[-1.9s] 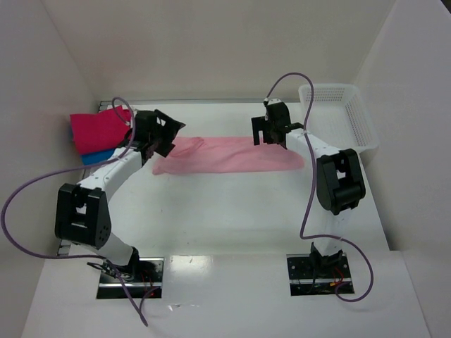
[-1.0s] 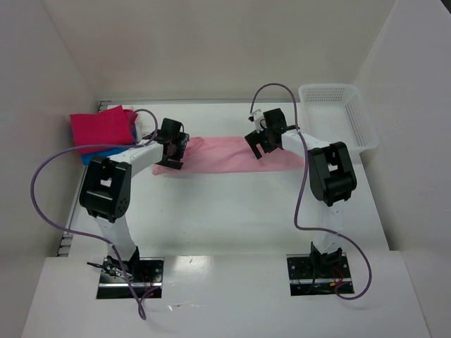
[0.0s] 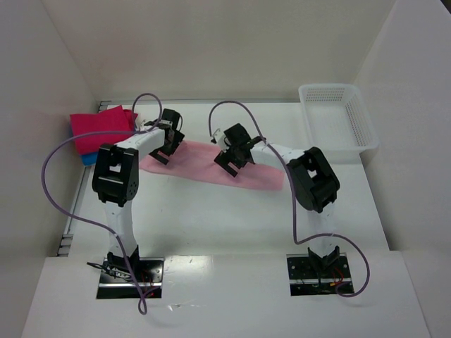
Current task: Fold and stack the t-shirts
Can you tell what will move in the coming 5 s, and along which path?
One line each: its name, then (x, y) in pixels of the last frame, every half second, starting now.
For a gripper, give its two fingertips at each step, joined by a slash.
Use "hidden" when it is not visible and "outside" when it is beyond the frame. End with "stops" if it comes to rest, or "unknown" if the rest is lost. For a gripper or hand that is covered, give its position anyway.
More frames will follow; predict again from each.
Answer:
pink t-shirt: (213, 165) (211, 182) (217, 186) (227, 182) (228, 176) (228, 175) (228, 175) (228, 175) (228, 175) (225, 177) (221, 178)
robot's left gripper: (167, 160)/(178, 144) (166, 157)/(179, 143) (181, 147)/(196, 136) (216, 138)/(234, 134) (195, 117)/(216, 114) (194, 143)/(215, 142) (218, 179)/(225, 180) (228, 209)/(228, 209) (226, 224)/(226, 224) (223, 226)/(223, 226) (211, 230)/(211, 230)
robot's right gripper: (232, 172)/(244, 155) (227, 198)/(240, 183) (218, 217)/(230, 203) (217, 219)/(231, 205) (219, 187)/(239, 176) (243, 185)/(248, 184) (248, 198)/(248, 198) (250, 204)/(250, 204) (250, 205)/(250, 205) (253, 197)/(253, 197) (253, 199)/(253, 199)

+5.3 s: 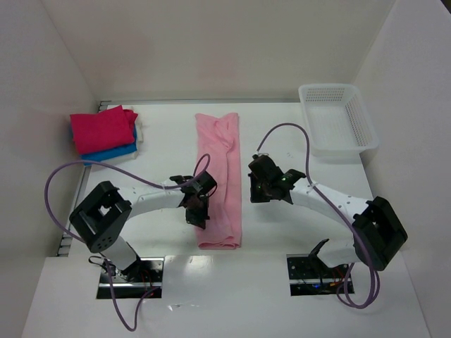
robot's left gripper: (204, 227)/(204, 227) (198, 214)/(216, 214) (194, 204)/(213, 204) (204, 180)/(216, 179) (210, 178)/(224, 177) (213, 172)/(227, 171) (215, 169)/(229, 169) (202, 157)/(219, 155) (198, 162)/(211, 160) (203, 170)/(216, 168) (203, 168)/(220, 166)
robot's right gripper: (252, 199)/(252, 199) (242, 200)/(249, 199) (225, 221)/(232, 220) (223, 230)/(233, 229) (224, 232)/(232, 231) (227, 234)/(227, 234) (222, 241)/(224, 241) (242, 196)/(252, 198) (234, 151)/(248, 153) (225, 131)/(239, 131) (217, 136)/(229, 134)

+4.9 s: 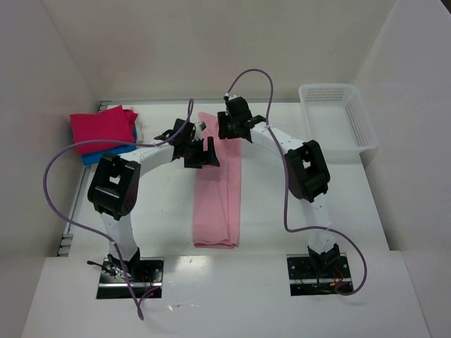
robot's left gripper: (203, 167)/(219, 165) (205, 170)/(222, 169) (206, 170)/(223, 169) (206, 170)/(223, 169) (206, 169)/(223, 169) (204, 169)/(222, 169) (190, 173)/(210, 173) (181, 206)/(201, 202) (186, 219)/(205, 215) (184, 227)/(203, 222) (184, 228)/(203, 224)
robot's right gripper: (219, 135)/(228, 134) (216, 135)/(228, 133) (222, 139)/(224, 138) (235, 142)/(235, 142) (241, 139)/(247, 138) (240, 121)/(244, 121) (238, 156)/(256, 157) (234, 217)/(250, 217) (237, 231)/(251, 233) (232, 235)/(245, 236) (230, 240)/(238, 241)

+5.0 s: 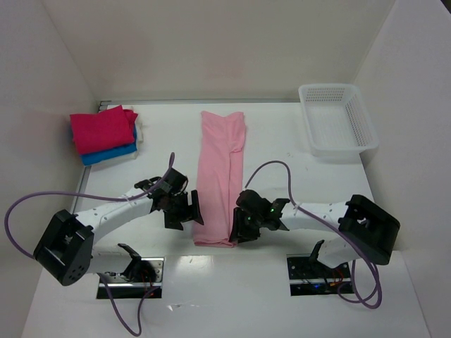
pink t-shirt: (220, 178) (221, 178) (222, 177) (222, 177) (222, 177) (222, 177) (223, 175) (224, 156) (223, 151) stops
robot's left gripper: (184, 228)/(203, 224) (186, 230)/(202, 226) (190, 233)/(205, 230) (192, 236)/(206, 232) (197, 238)/(208, 234) (205, 238)/(205, 238) (208, 225)/(208, 225) (209, 197)/(209, 197) (206, 164)/(206, 164) (203, 158)/(203, 158) (204, 153)/(205, 153)
robot's right gripper: (230, 240)/(237, 241) (237, 238)/(237, 238) (240, 238)/(240, 238) (240, 238)/(240, 238) (240, 238)/(240, 238) (240, 238)/(240, 238) (238, 228)/(238, 228) (247, 188)/(247, 188) (247, 161)/(247, 161) (241, 156)/(241, 156) (241, 150)/(241, 150)

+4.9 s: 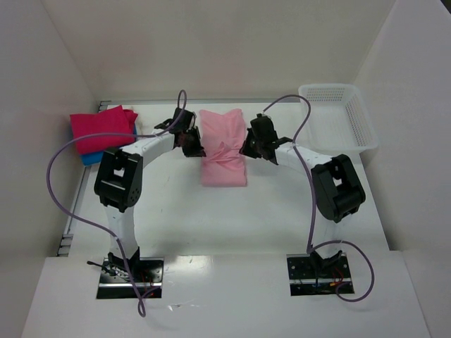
robot's left gripper: (204, 155)/(204, 155) (196, 149)/(212, 145) (204, 145)/(205, 144) (214, 171)/(217, 171) (212, 177)/(215, 177) (211, 177)/(214, 177) (206, 176)/(214, 175) (190, 160)/(206, 158) (190, 180)/(202, 178) (193, 184)/(203, 182) (198, 183)/(203, 181)
robot's right gripper: (241, 151)/(241, 151) (240, 149)/(248, 151) (241, 141)/(241, 141) (234, 165)/(234, 165) (233, 163)/(233, 163) (232, 149)/(232, 149) (231, 126)/(232, 126) (241, 134)/(250, 136) (237, 173)/(247, 174) (237, 179)/(245, 180) (240, 181)/(241, 181)

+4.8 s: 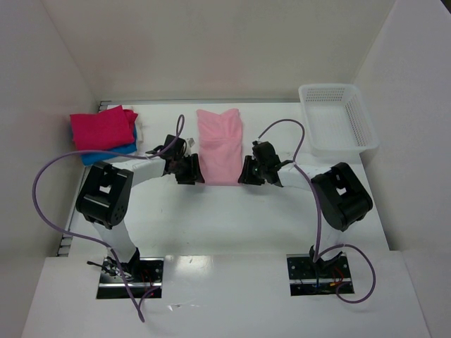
pink t-shirt: (220, 147) (219, 152) (219, 156) (219, 163) (219, 173) (214, 170) (212, 160) (213, 154) (214, 153) (212, 154) (210, 150)
robot's left gripper: (195, 183)/(204, 181) (201, 182)/(201, 182) (198, 183)/(198, 183) (196, 177)/(196, 177) (194, 168)/(194, 168) (193, 155)/(193, 155) (191, 140)/(191, 140) (189, 140)/(189, 140) (187, 152)/(187, 152) (186, 134)/(186, 134) (190, 131)/(190, 131)
robot's right gripper: (238, 181)/(244, 181) (239, 180)/(239, 180) (240, 182)/(240, 182) (245, 177)/(245, 177) (245, 164)/(245, 164) (240, 150)/(240, 150) (236, 141)/(236, 141) (238, 138)/(238, 138) (242, 146)/(242, 146) (237, 131)/(237, 131) (237, 135)/(237, 135)

